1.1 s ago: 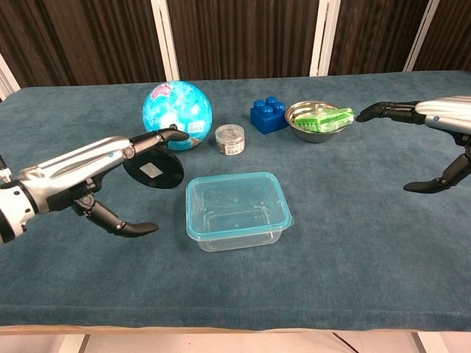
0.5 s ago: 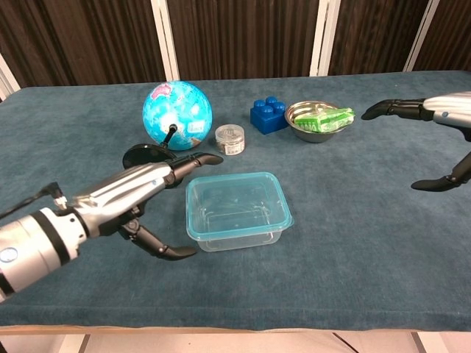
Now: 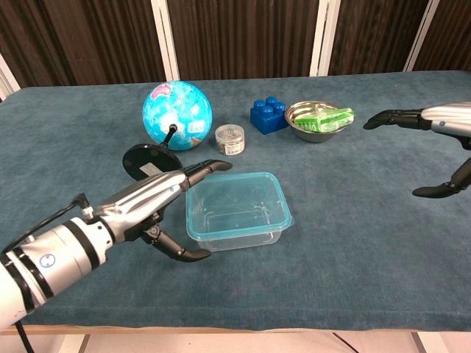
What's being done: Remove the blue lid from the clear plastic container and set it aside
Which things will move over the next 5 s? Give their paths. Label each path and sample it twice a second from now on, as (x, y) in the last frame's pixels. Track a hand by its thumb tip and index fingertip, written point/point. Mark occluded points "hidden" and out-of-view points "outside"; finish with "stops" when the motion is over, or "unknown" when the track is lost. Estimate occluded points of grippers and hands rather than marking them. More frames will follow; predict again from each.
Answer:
blue plastic lid: (238, 205) (240, 207) (241, 211) (237, 213) (233, 213) (233, 213) (232, 213) (232, 214) (230, 215) (223, 215) (218, 214)
clear plastic container: (238, 213) (240, 214) (241, 217) (237, 219) (233, 220) (233, 220) (232, 220) (232, 222) (230, 223) (224, 224) (220, 223)
left robot hand: (211, 253)/(232, 165) (222, 252)/(239, 189) (225, 255)/(242, 200) (222, 256)/(239, 202) (219, 254)/(236, 204) (218, 253)/(235, 204) (216, 254)/(234, 205) (214, 256)/(233, 206) (212, 258)/(232, 208) (207, 258)/(227, 208) (204, 256)/(223, 210)
right robot hand: (412, 193)/(364, 127) (383, 212)/(332, 145) (325, 240)/(290, 200) (287, 242)/(273, 218) (281, 248)/(271, 226) (279, 249)/(270, 227) (272, 245)/(270, 225) (273, 241)/(271, 219) (269, 234)/(267, 211) (258, 228)/(255, 204) (251, 225)/(251, 201)

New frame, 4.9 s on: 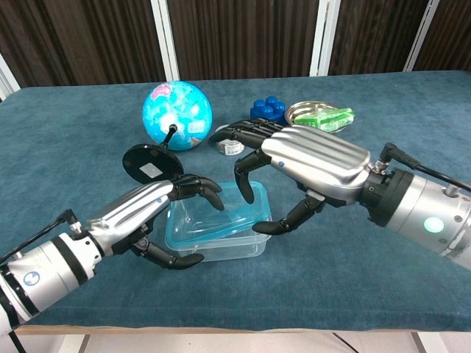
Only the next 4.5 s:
blue plastic lid: (218, 215) (218, 213) (220, 214) (217, 209) (213, 204) (212, 187) (247, 148) (325, 148) (346, 176) (349, 189)
clear plastic container: (219, 224) (222, 223) (223, 224) (219, 223) (214, 218) (208, 220) (199, 221) (192, 230) stops
left robot hand: (204, 256)/(223, 210) (203, 257)/(224, 210) (206, 256)/(224, 212) (204, 249)/(223, 195) (198, 249)/(218, 190) (188, 242)/(204, 159) (157, 213)/(177, 129) (129, 213)/(147, 129) (110, 213)/(128, 129) (51, 210)/(77, 121)
right robot hand: (252, 227)/(251, 203) (247, 214)/(249, 193) (247, 228)/(255, 209) (243, 232)/(256, 215) (240, 226)/(253, 207) (235, 209)/(255, 201) (269, 174)/(291, 166) (342, 167)/(361, 161) (376, 201)/(345, 153) outside

